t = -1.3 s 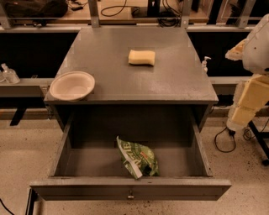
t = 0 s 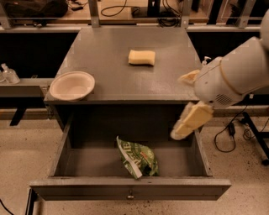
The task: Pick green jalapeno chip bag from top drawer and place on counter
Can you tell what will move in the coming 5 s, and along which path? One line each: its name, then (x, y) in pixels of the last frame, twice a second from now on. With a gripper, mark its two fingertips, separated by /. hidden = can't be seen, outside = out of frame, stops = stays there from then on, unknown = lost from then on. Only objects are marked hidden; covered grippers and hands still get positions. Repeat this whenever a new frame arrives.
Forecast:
green jalapeno chip bag: (138, 158) (138, 158) (138, 158) (138, 158) (138, 158) (138, 158) (136, 159) (135, 159) (143, 146) (156, 125) (170, 99)
robot gripper: (173, 136)/(179, 80) (164, 141)/(171, 82) (154, 146)/(164, 84) (145, 153)/(155, 90) (138, 165)/(145, 106) (131, 171)/(135, 120) (125, 164)/(128, 132) (118, 156)/(120, 143) (128, 137)/(129, 130) (145, 111)/(147, 105) (160, 83)/(162, 76)

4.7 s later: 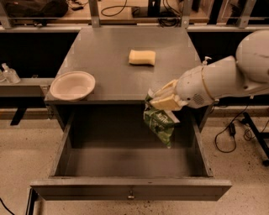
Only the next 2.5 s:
green jalapeno chip bag: (160, 118) (174, 89) (189, 59) (184, 58) (179, 57) (172, 61)
robot gripper: (151, 103)/(153, 96) (164, 73)/(166, 67) (178, 44)/(180, 37) (175, 40)/(177, 34) (172, 37)/(174, 31) (168, 43)/(172, 34)

